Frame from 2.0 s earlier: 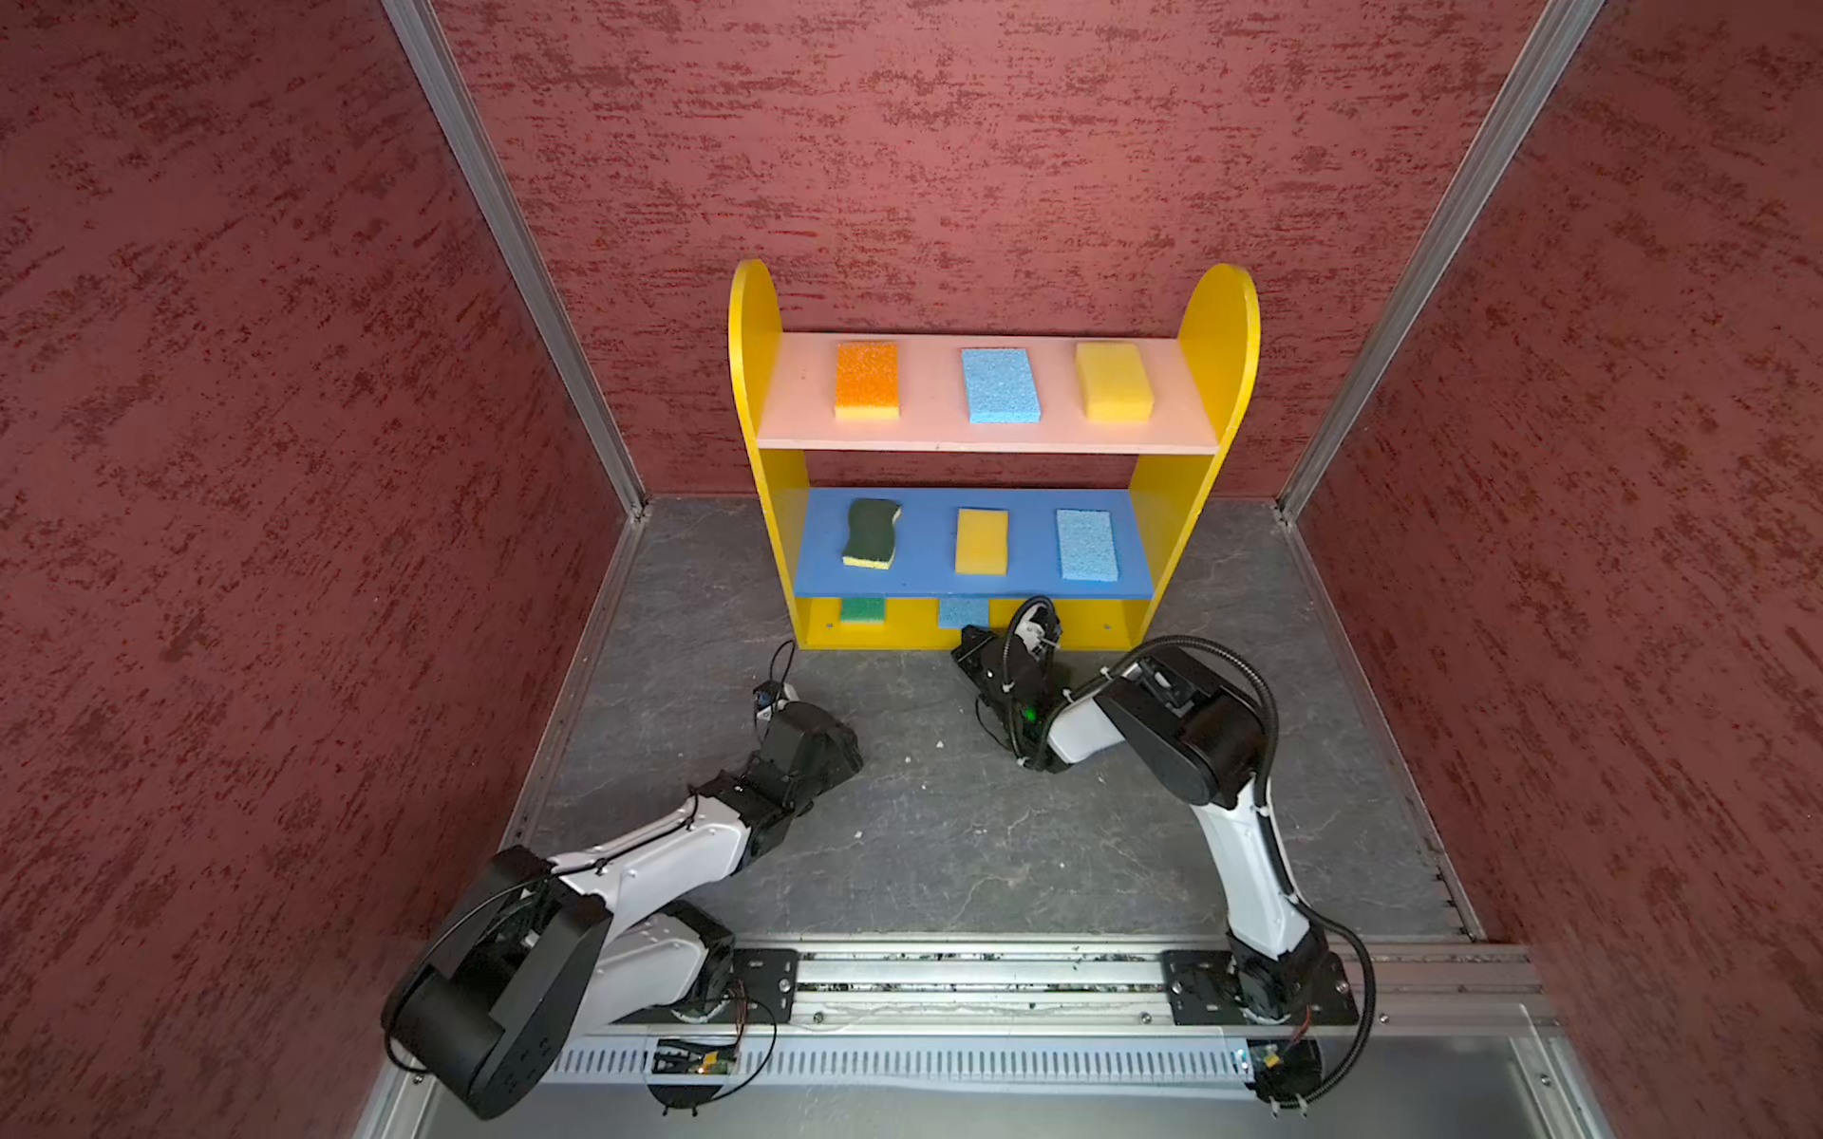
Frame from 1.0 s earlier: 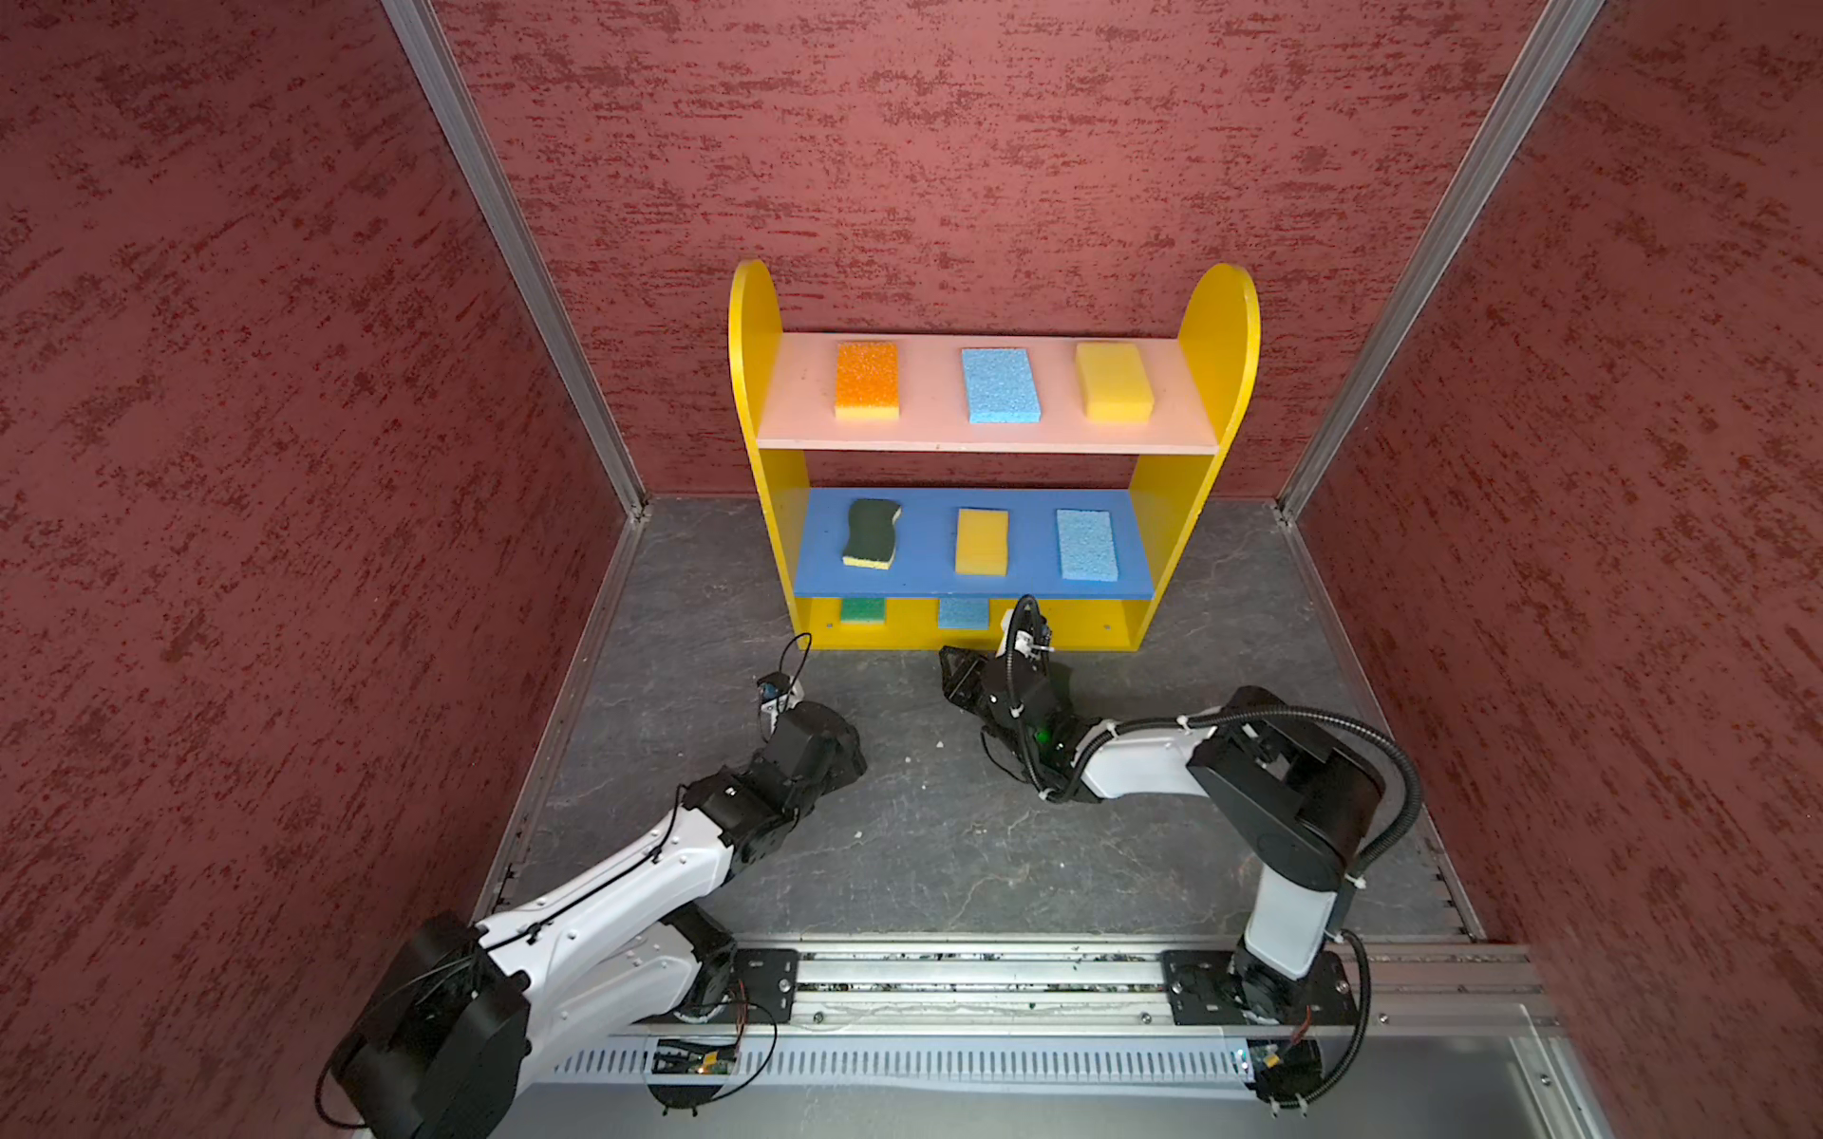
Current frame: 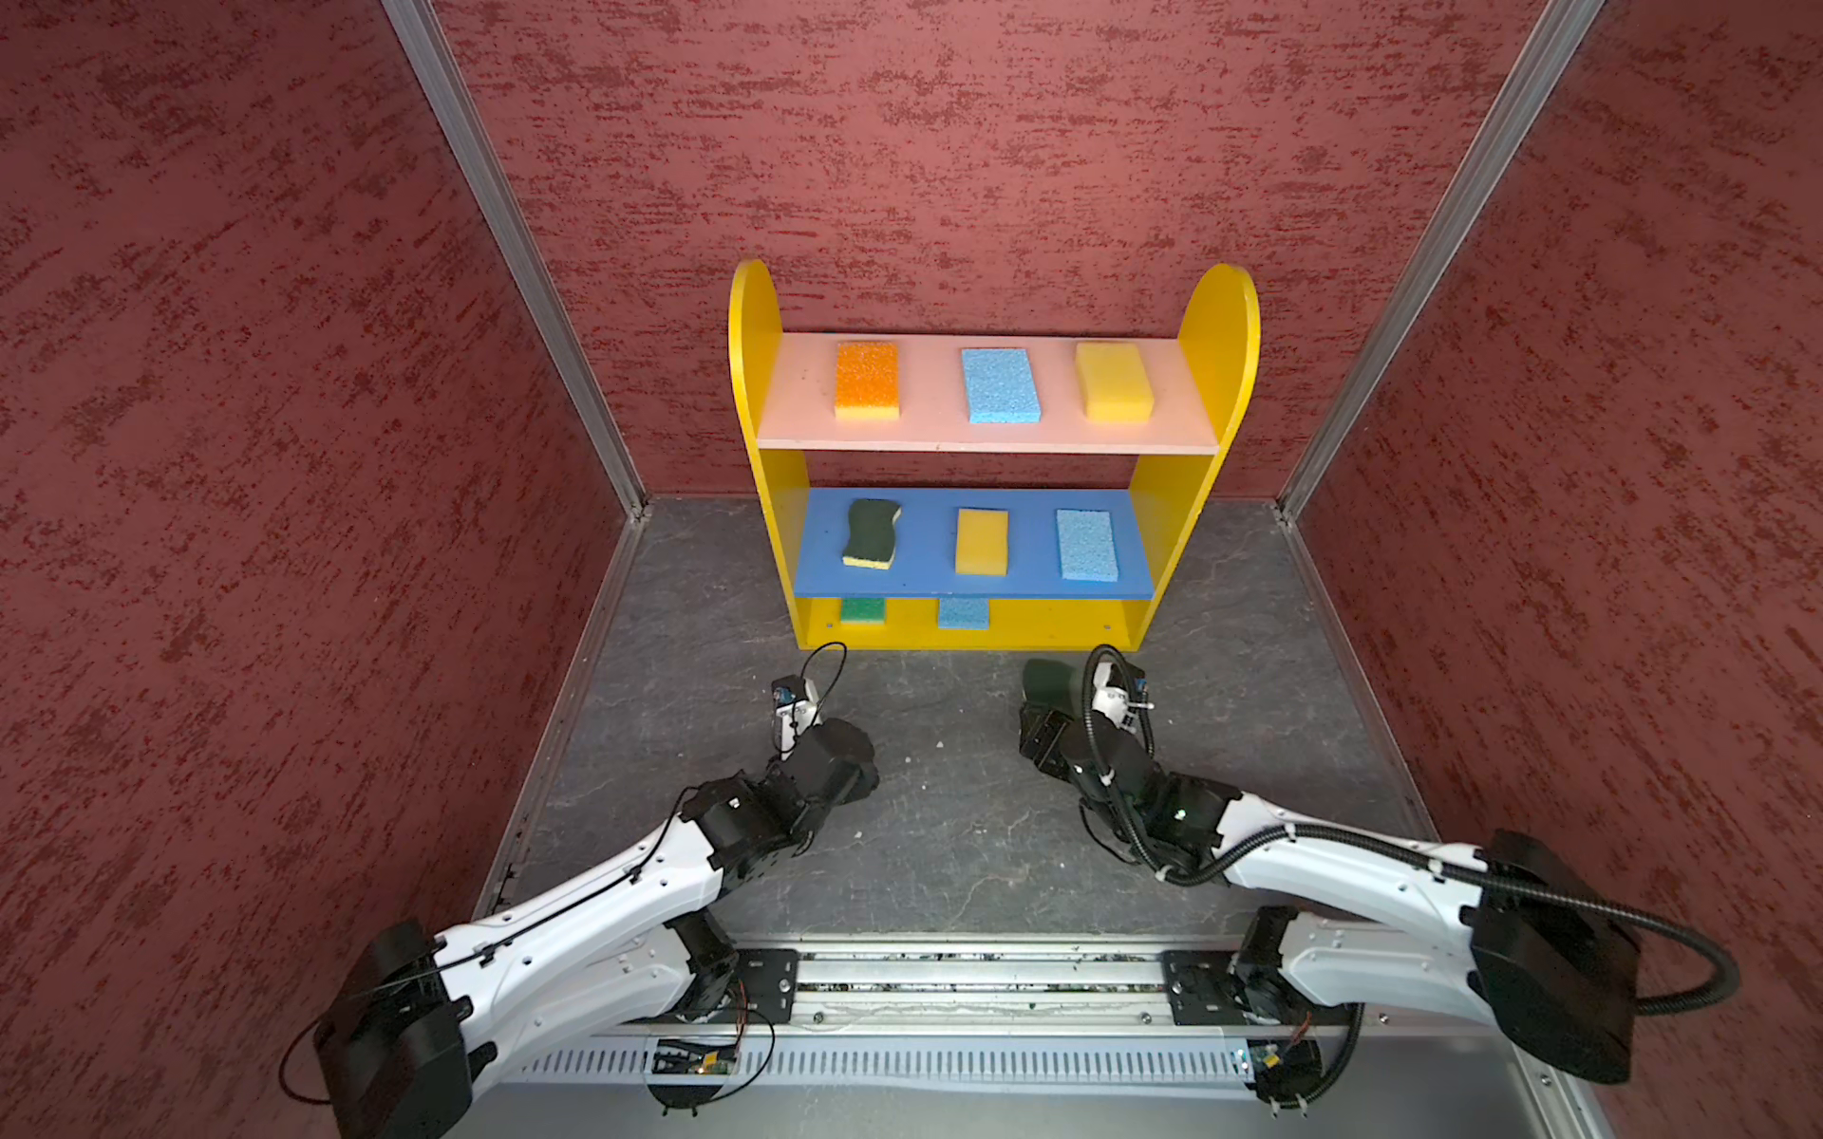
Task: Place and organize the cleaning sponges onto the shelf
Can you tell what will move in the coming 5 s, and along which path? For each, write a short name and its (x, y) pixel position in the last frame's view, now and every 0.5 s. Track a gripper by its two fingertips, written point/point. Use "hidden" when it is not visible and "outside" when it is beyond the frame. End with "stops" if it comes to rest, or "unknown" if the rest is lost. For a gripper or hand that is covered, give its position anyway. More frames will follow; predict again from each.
robot's right gripper: (1022, 710)/(1067, 729) (1040, 740)/(1105, 757) (1027, 743)/(1095, 751) (1019, 741)/(1087, 749) (1020, 735)/(1086, 748) (1015, 733)/(1080, 746) (1015, 724)/(1078, 739) (1016, 723)/(1076, 735) (1016, 715)/(1070, 726) (1024, 714)/(1068, 723) (1043, 726)/(1086, 732)

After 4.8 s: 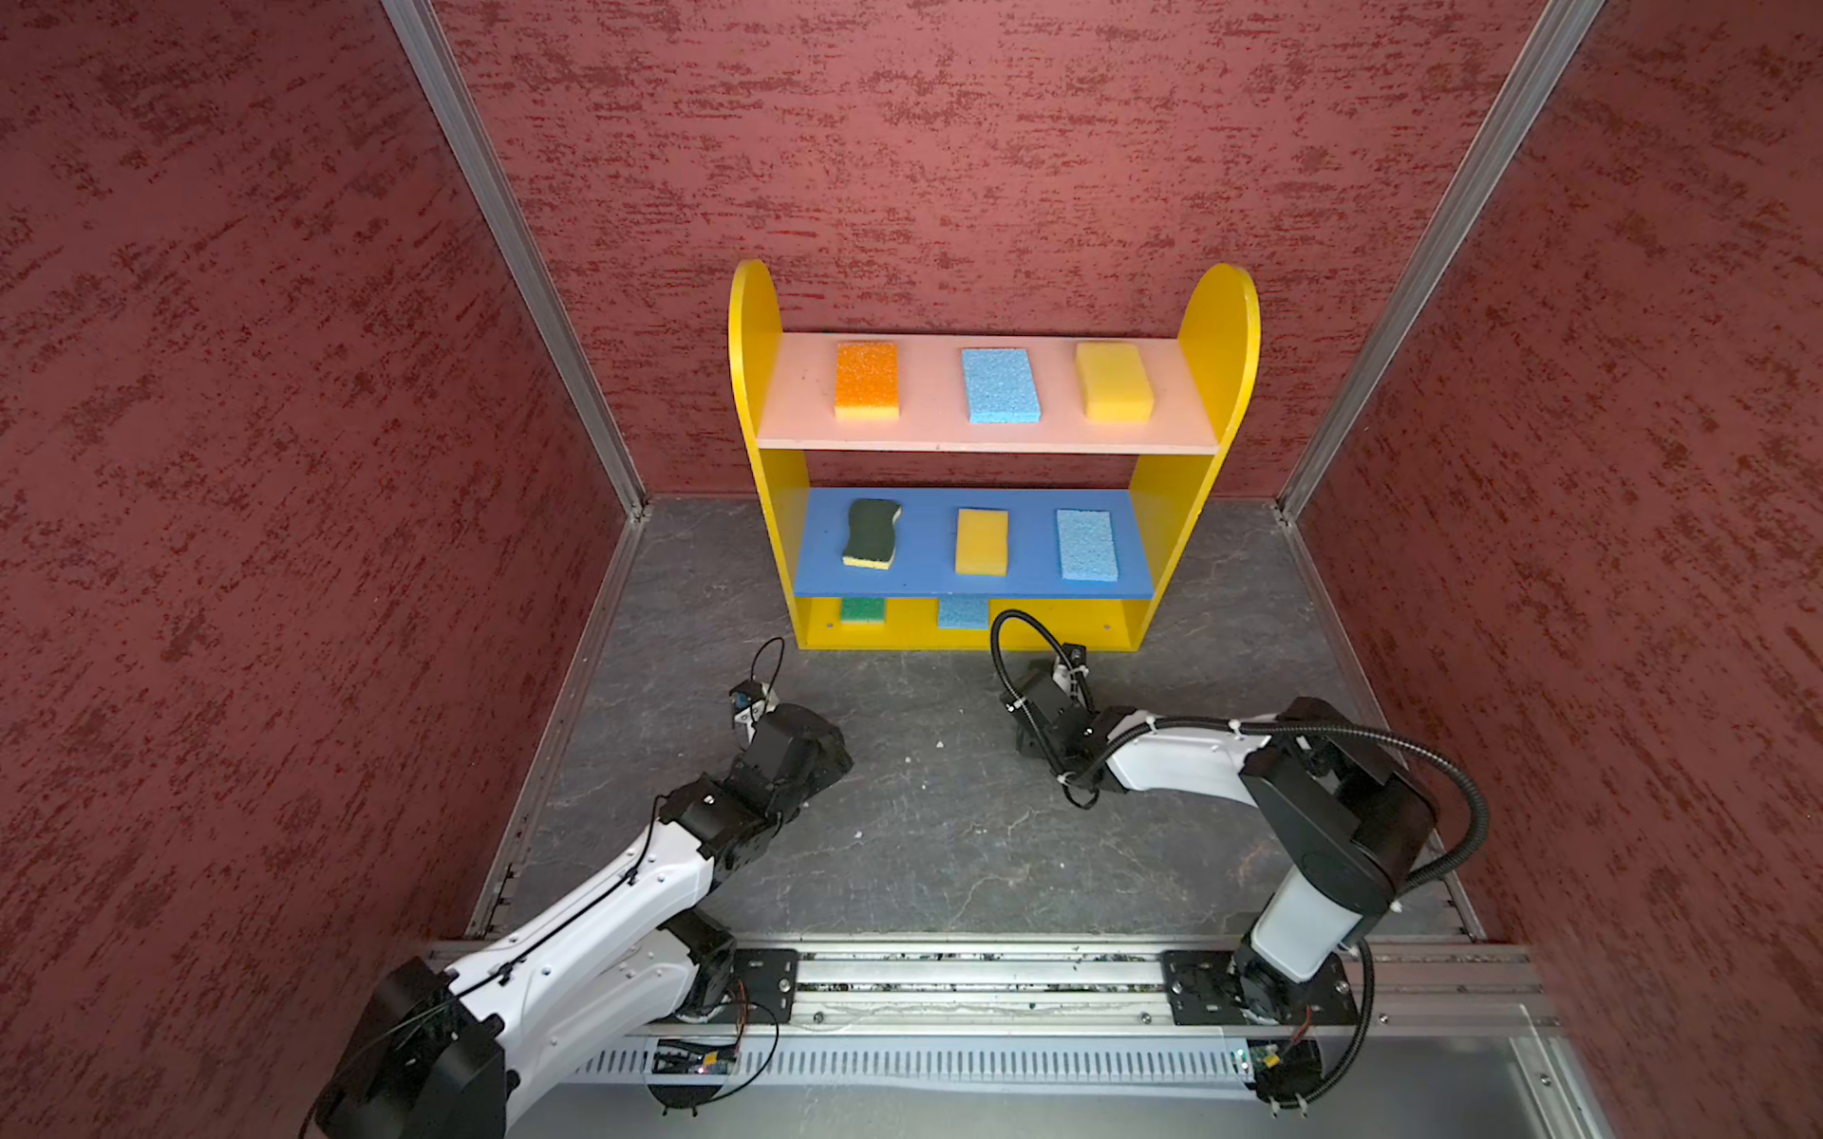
dark green and yellow scouring sponge: (1045, 686) (1061, 686) (1069, 677) (1064, 653) (1062, 634) stops
robot's right gripper: (1032, 718)/(1074, 725) (1062, 730)/(1106, 734) (1060, 713)/(1102, 714) (1049, 682)/(1089, 685) (1049, 666)/(1088, 669) (1051, 655)/(1090, 657) (1054, 640)/(1093, 643) (1056, 641)/(1097, 644) (1053, 643)/(1099, 648) (1052, 642)/(1102, 647) (1050, 627)/(1103, 631)

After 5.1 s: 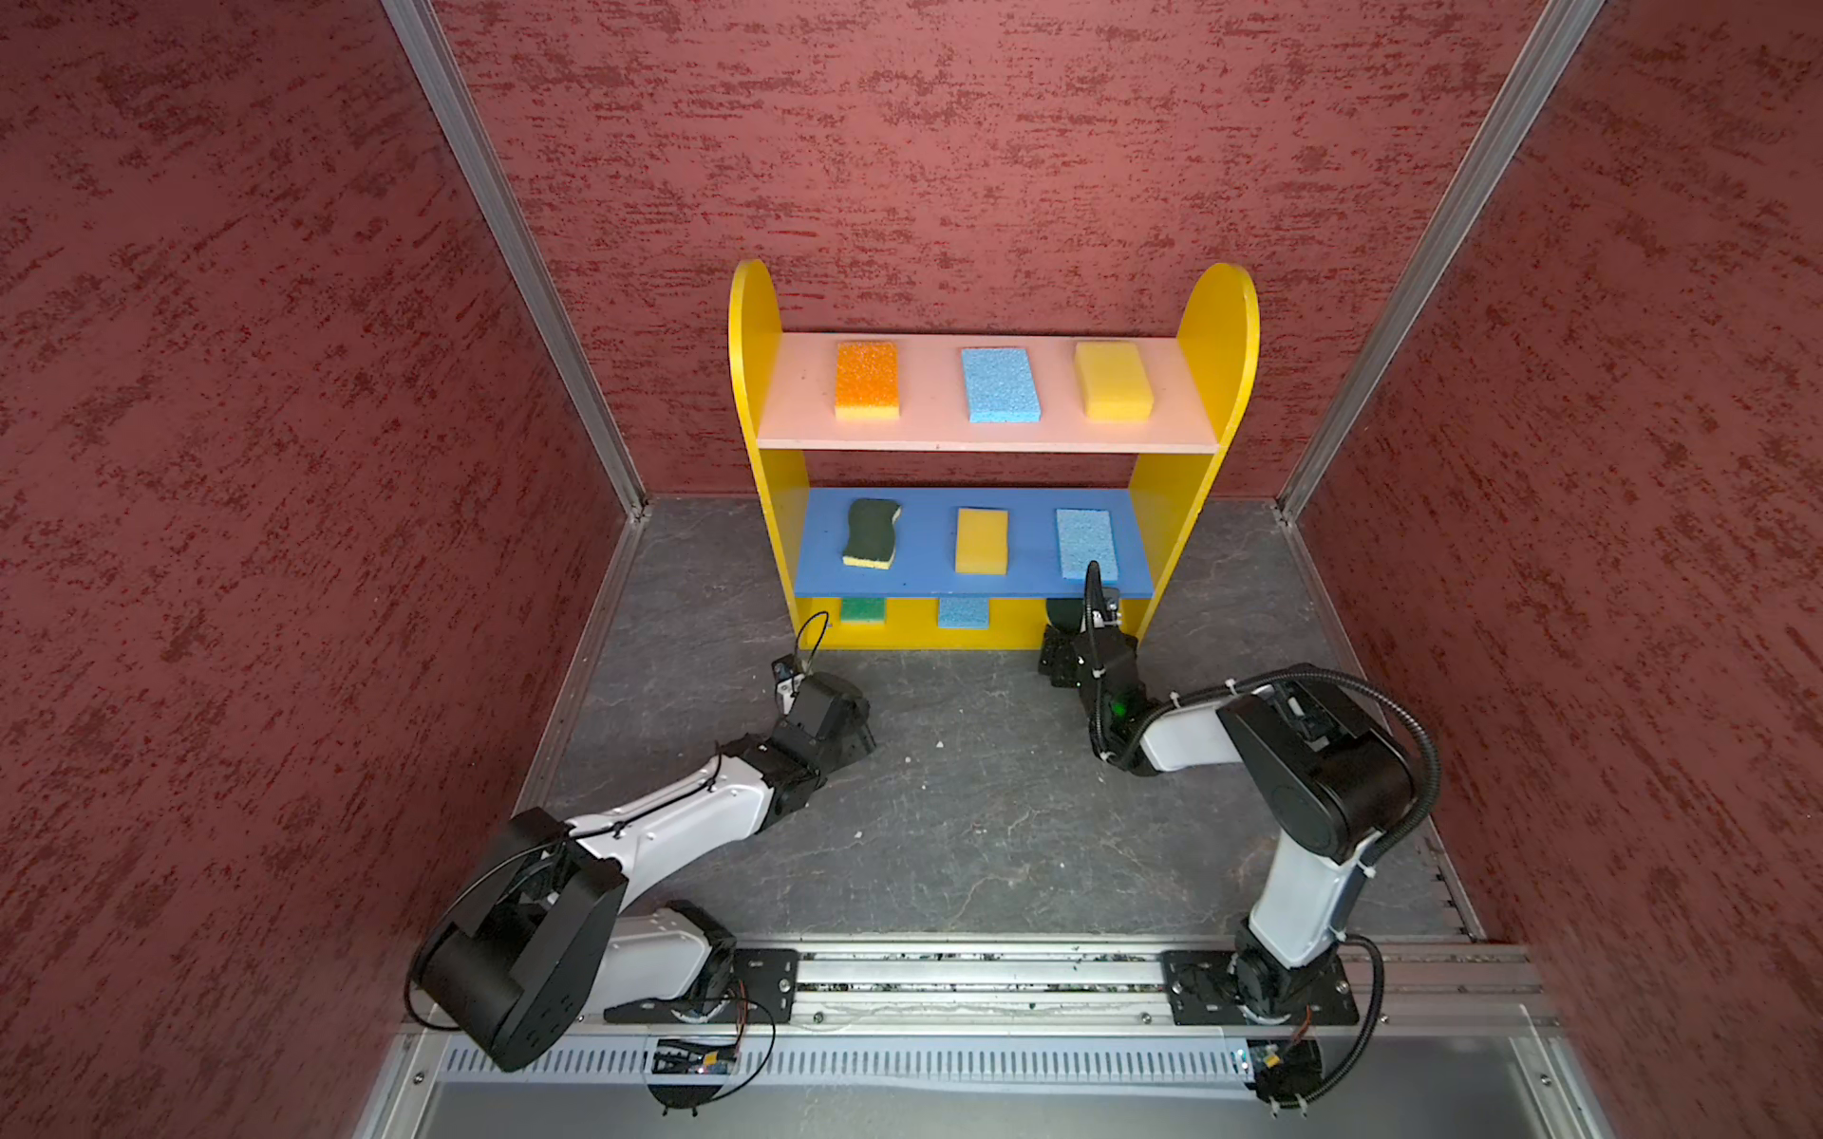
robot's right gripper: (1051, 627)/(1105, 631) (1046, 633)/(1102, 634) (1067, 662)/(1115, 669) (1067, 679)/(1110, 691) (1069, 699)/(1095, 710) (1075, 705)/(1075, 705) (1070, 715)/(1070, 715) (1074, 711)/(1074, 711) (1072, 688)/(1072, 688) (1077, 680)/(1077, 680) (1081, 659)/(1081, 659)

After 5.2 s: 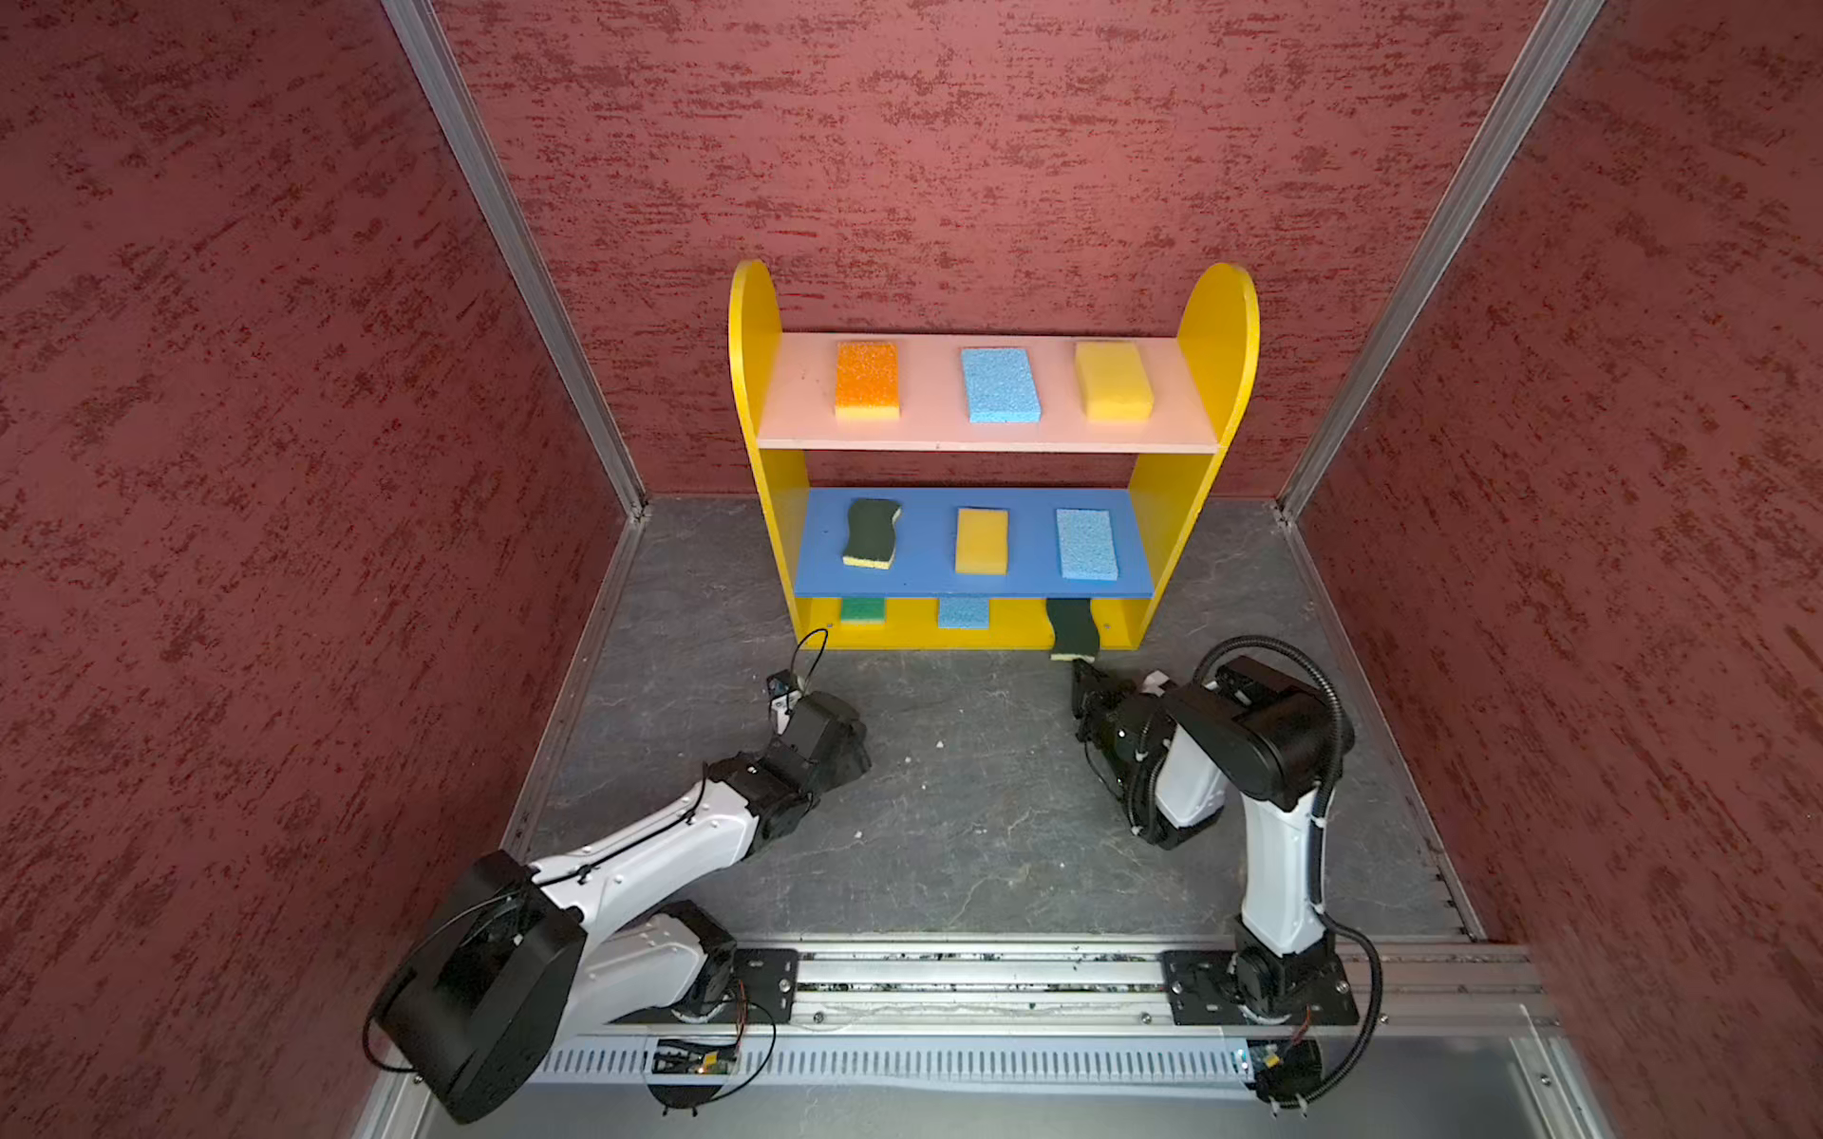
robot's right gripper: (1081, 660)/(1081, 660) (1079, 660)/(1079, 660) (1080, 674)/(1080, 674) (1080, 672)/(1080, 672) (1077, 666)/(1077, 666) (1083, 655)/(1083, 655) (1081, 648)/(1081, 648) (1077, 639)/(1077, 639) (1073, 631)/(1073, 631) stops

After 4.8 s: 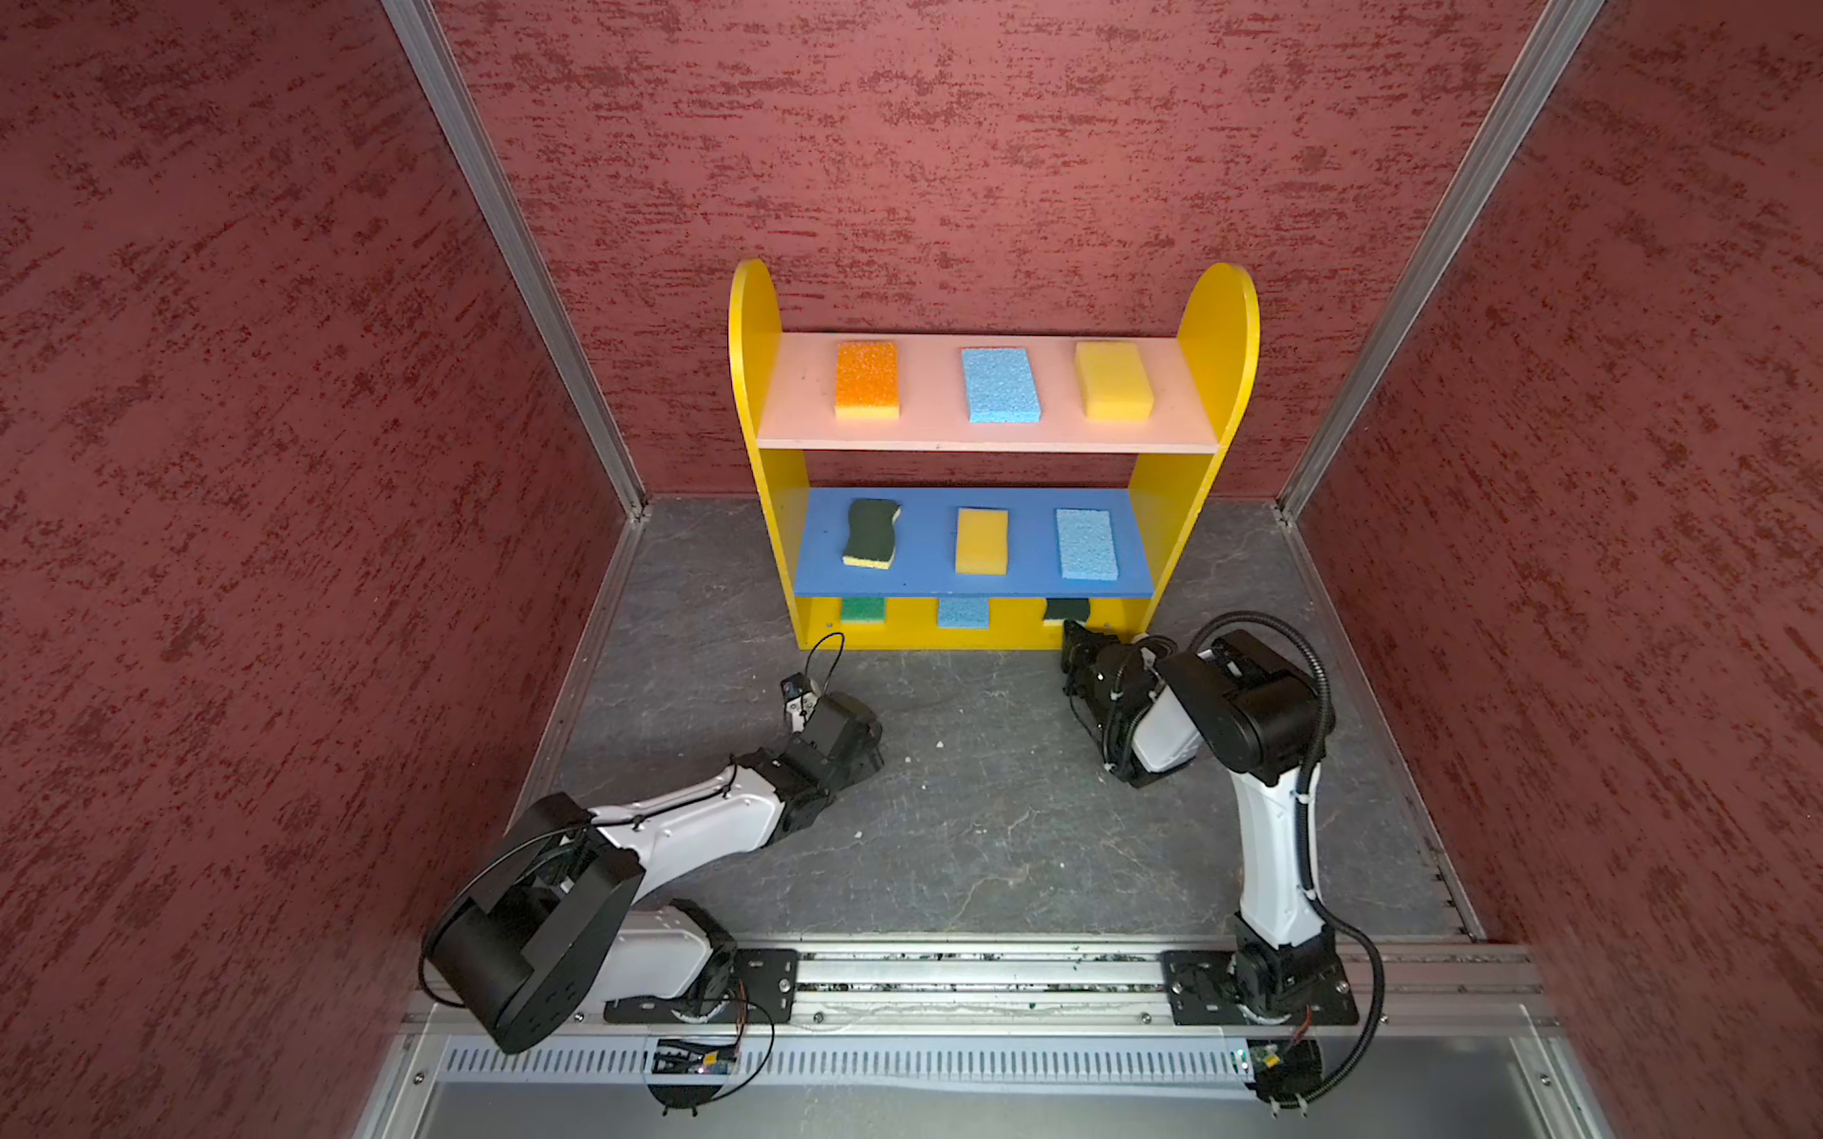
robot's left gripper: (826, 758)/(869, 739) (827, 759)/(870, 740) (812, 754)/(857, 734) (781, 746)/(829, 726) (748, 732)/(815, 707) (717, 689)/(789, 665) (675, 670)/(746, 642) (657, 672)/(724, 643) (672, 651)/(739, 629) (689, 638)/(755, 623) (701, 637)/(767, 627)
robot's right gripper: (1071, 623)/(1071, 623) (1073, 633)/(1073, 633) (1072, 662)/(1072, 662) (1084, 699)/(1084, 699) (1126, 655)/(1139, 669) (1158, 615)/(1221, 647) (1214, 614)/(1287, 644) (1241, 635)/(1311, 668) (1247, 630)/(1315, 664) (1227, 631)/(1295, 657) (1199, 640)/(1266, 654)

